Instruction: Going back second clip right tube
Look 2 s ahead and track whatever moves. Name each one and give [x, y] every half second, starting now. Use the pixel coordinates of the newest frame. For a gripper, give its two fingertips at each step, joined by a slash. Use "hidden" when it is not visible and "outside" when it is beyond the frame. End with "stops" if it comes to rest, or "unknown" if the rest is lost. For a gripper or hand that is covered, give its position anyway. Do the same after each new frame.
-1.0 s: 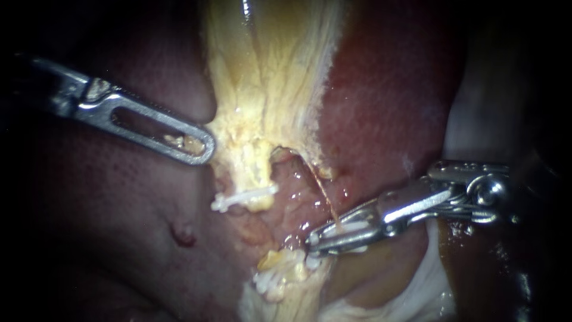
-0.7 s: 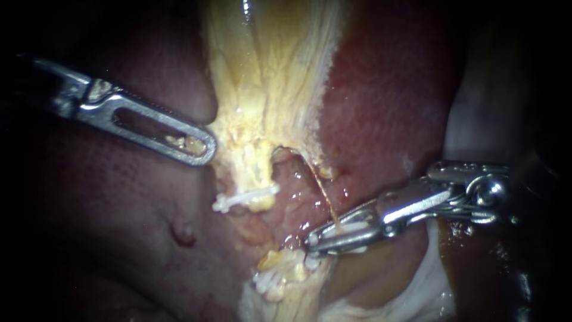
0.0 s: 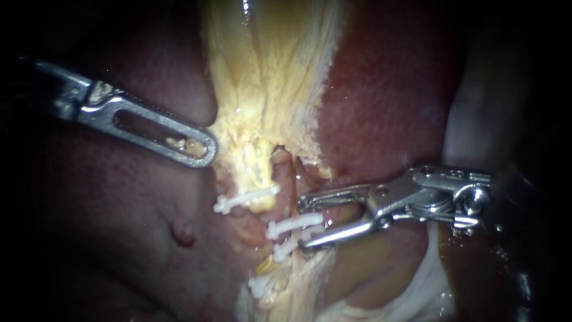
white plastic clip: [247, 199] [246, 199] [253, 201] [269, 200] [282, 199]
thin reddish tube: [294, 199] [295, 199] [298, 199] [302, 196] [306, 194]
yellow gallbladder with duct stump: [269, 86] [268, 86] [272, 86] [278, 83] [282, 80]
left gripper: [215, 154]/[214, 157] [214, 154]/[212, 157] [222, 159]/[220, 163] [245, 160]/[243, 165] [264, 161]/[261, 167]
right gripper: [299, 201]/[302, 246] [327, 172]/[329, 226] [347, 157]/[350, 216] [350, 158]/[354, 216] [352, 158]/[357, 216]

